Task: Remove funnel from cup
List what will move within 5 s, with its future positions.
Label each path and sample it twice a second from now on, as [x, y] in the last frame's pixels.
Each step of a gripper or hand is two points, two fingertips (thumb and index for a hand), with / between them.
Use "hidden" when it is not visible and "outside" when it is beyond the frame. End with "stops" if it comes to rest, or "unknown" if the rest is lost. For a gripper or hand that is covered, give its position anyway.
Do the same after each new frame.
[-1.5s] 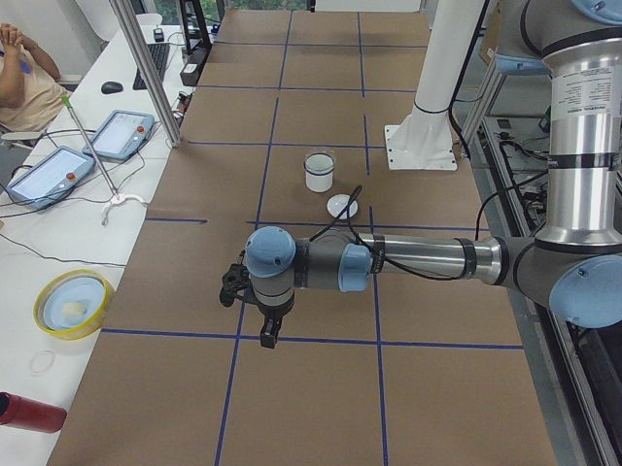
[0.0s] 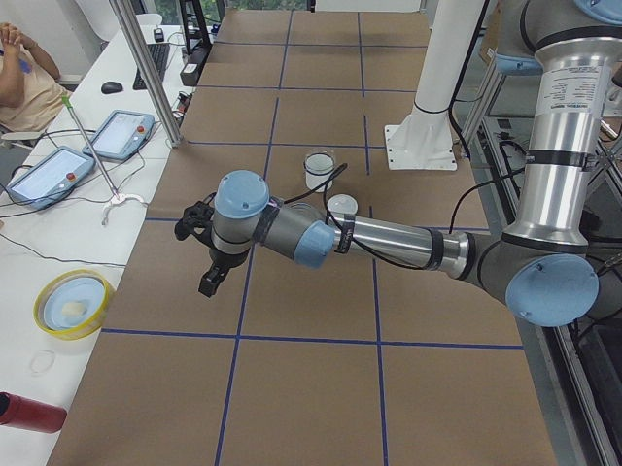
clear plastic funnel: [320, 161] [320, 161] [320, 161] [320, 161] [320, 161] [320, 161] [320, 159] [318, 145] [292, 141] [246, 151] [228, 166]
robot's left gripper: [212, 290]/[234, 261] [221, 253]/[235, 225] [249, 191]/[252, 167] [283, 147]/[280, 128] [314, 153]/[311, 136] [318, 152]/[317, 145] [319, 149]/[319, 148] [324, 132]/[324, 132] [290, 117]/[289, 116] [238, 127]/[238, 126] [210, 161]/[210, 160]

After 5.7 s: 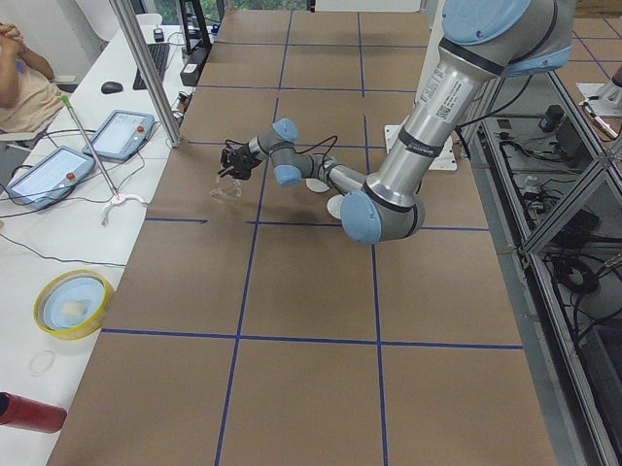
hand on the left: [2, 30]/[12, 28] [2, 39]/[10, 38] [2, 47]/[8, 48] [14, 55]/[22, 57] [38, 61]/[50, 65] [42, 61]/[56, 65] [32, 57]/[46, 60] [27, 51]/[41, 53] [23, 46]/[35, 46] [20, 43]/[32, 43] outside
hand on the right: [8, 26]/[2, 25] outside outside outside [51, 61]/[59, 67] [44, 58]/[53, 63] [32, 52]/[43, 57] [28, 46]/[38, 52] [25, 41]/[34, 47] [23, 38]/[31, 44] outside
robot's left gripper: [223, 176]/[221, 174] [230, 172]/[219, 153] [256, 179]/[251, 154] [293, 199]/[295, 174] [328, 222]/[328, 199] [330, 211]/[330, 191] [338, 207]/[337, 187] [341, 208]/[340, 190] [343, 209]/[342, 191] [344, 209]/[343, 193] [344, 208]/[343, 198]

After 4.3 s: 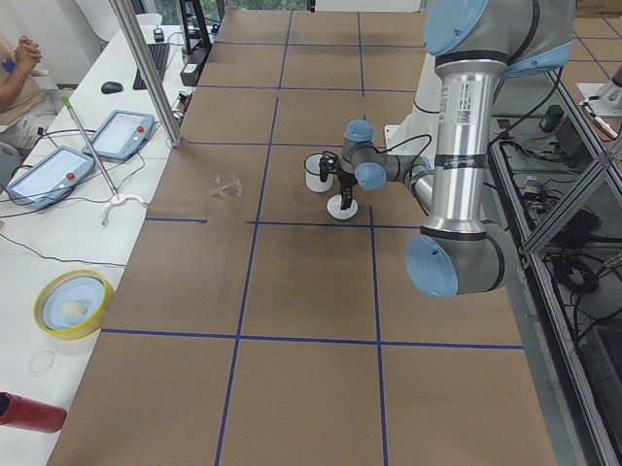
round white lid: [342, 206] [342, 206] [341, 206] [341, 206] [339, 189] [337, 171] [334, 153] [329, 151] [324, 154] [320, 157] [315, 160]
robot's left gripper: [344, 209]/[343, 192] [344, 208]/[343, 197] [343, 208]/[343, 198] [342, 206]/[342, 199] [341, 201]/[341, 194] [342, 184]/[341, 177] [337, 153]/[336, 146] [331, 149]/[331, 142] [323, 152]/[323, 145] [315, 156]/[315, 150] [316, 158]/[316, 152]

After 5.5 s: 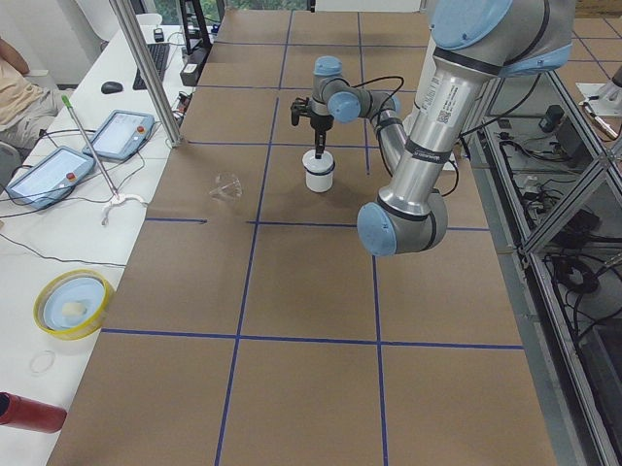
robot's left gripper: [319, 158]/[319, 152] [319, 159]/[319, 153] [318, 160]/[318, 154] [318, 159]/[318, 153] [318, 160]/[318, 154] [319, 160]/[319, 153] [321, 160]/[322, 144] [309, 155]/[312, 136] [275, 199]/[283, 176] [272, 292]/[282, 262] [290, 338]/[299, 303]

